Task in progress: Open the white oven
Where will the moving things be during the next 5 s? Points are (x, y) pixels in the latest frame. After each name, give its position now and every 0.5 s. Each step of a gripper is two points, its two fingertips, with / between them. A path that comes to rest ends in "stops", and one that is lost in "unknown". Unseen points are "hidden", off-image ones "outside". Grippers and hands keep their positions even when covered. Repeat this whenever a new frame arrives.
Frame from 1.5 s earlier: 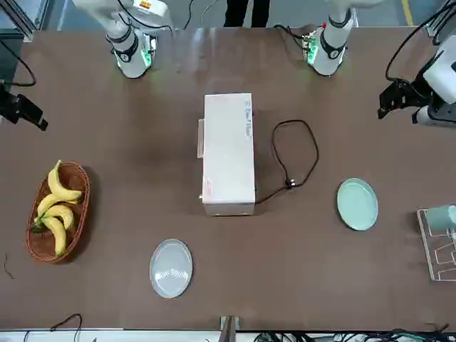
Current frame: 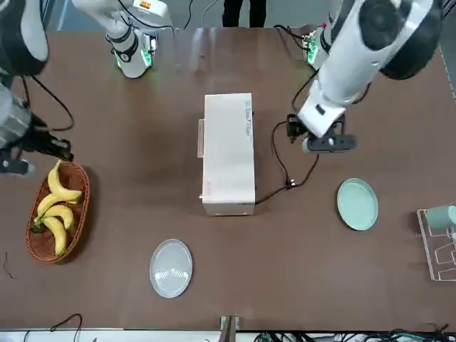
white oven door: (202, 152) (202, 152) (202, 152) (202, 152) (202, 152) (201, 151) (198, 151) (195, 150) (191, 157) stops
left gripper: (71, 160)/(73, 155) (129, 156)/(130, 151) (178, 151)/(178, 146) (191, 144)/(191, 140) (198, 142)/(197, 137) (197, 142)/(196, 137) (192, 144)/(191, 140) (188, 146)/(186, 142) (174, 156)/(173, 150) (145, 169)/(144, 163) (113, 161)/(112, 155)
right gripper: (291, 144)/(290, 138) (260, 144)/(258, 138) (234, 144)/(231, 139) (234, 147)/(231, 141) (234, 148)/(231, 142) (234, 148)/(231, 142) (234, 148)/(231, 142) (234, 148)/(231, 142) (234, 148)/(231, 142) (234, 149)/(231, 143) (266, 148)/(263, 142)

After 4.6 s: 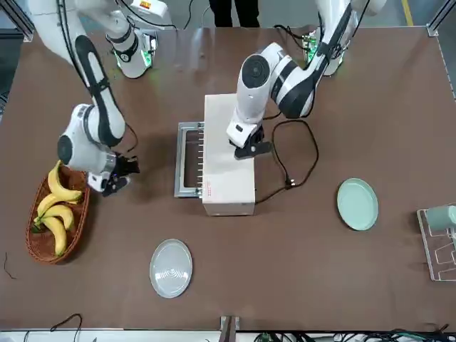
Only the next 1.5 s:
left gripper: (139, 172)/(138, 166) (106, 158)/(106, 152) (73, 144)/(74, 138) (47, 133)/(49, 127)
right gripper: (234, 149)/(232, 143) (273, 148)/(270, 142) (312, 147)/(309, 140) (343, 146)/(341, 139)

